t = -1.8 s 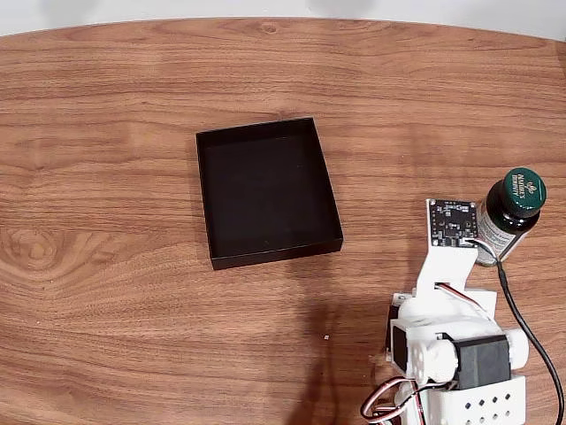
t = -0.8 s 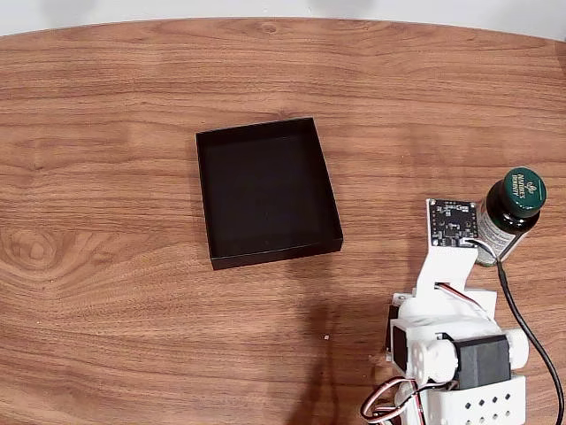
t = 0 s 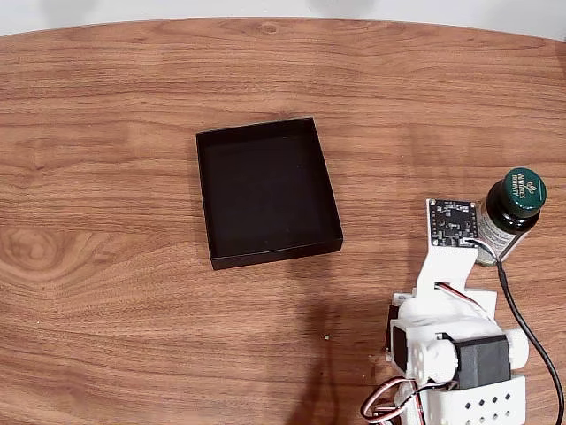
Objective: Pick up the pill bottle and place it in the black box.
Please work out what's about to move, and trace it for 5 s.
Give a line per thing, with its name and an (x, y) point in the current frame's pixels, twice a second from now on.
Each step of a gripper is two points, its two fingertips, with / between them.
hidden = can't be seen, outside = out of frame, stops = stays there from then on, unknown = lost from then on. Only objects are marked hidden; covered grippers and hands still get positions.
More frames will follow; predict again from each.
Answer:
gripper: (418, 207)/(418, 207) (418, 207)/(418, 207) (418, 207)/(418, 207) (418, 207)/(418, 207) (418, 207)/(418, 207) (418, 207)/(418, 207) (418, 207)/(418, 207) (414, 206)/(414, 210) (462, 167)/(459, 191) (526, 134)/(510, 168) (524, 152)/(505, 196)

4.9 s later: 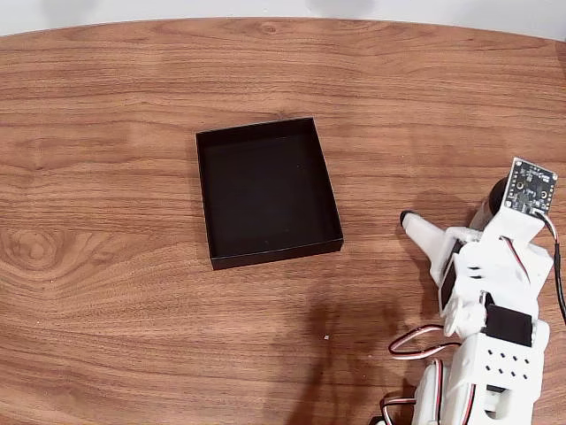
green-capped pill bottle: (506, 217) (505, 214) (505, 214) (505, 214) (505, 214) (505, 214) (505, 214) (500, 207) (496, 203) (490, 186) (483, 169)
gripper: (530, 139)/(509, 181) (495, 208)/(486, 260) (551, 186)/(526, 236) (562, 165)/(535, 214) outside/(540, 216) outside/(551, 211) outside/(552, 197) outside/(550, 176) outside/(548, 165) outside/(559, 163) (554, 116)/(545, 139)

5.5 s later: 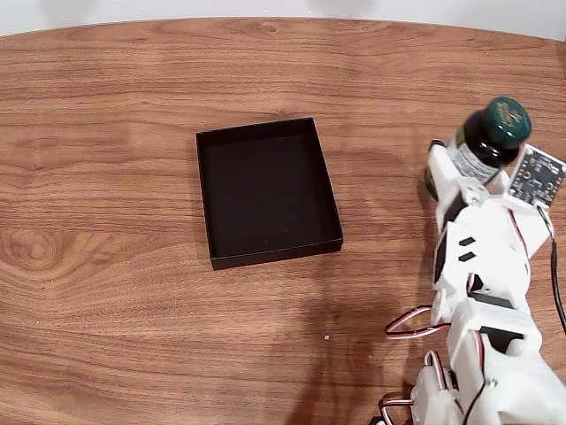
green-capped pill bottle: (477, 151) (404, 134) (327, 128) (286, 134) (271, 144) (265, 154) stops
gripper: (527, 81)/(519, 99) (443, 50)/(434, 70) (348, 50)/(342, 70) (302, 55)/(298, 74) (290, 75)/(284, 92) (286, 86)/(278, 104) (284, 91)/(276, 108) (286, 94)/(279, 112) (297, 92)/(290, 115) (311, 83)/(304, 111) (335, 68)/(326, 99)

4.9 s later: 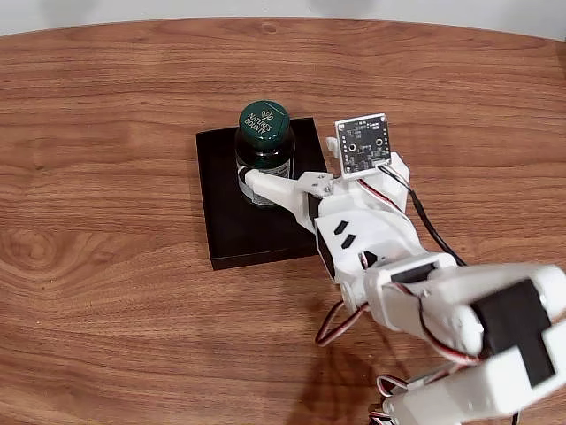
gripper: (329, 68)/(321, 99) (368, 66)/(359, 101) (400, 95)/(396, 139) (420, 132)/(412, 178) (420, 162)/(416, 194) (416, 214)/(416, 214) (422, 216)/(422, 216) (419, 213)/(419, 213) (416, 207)/(416, 207) stops

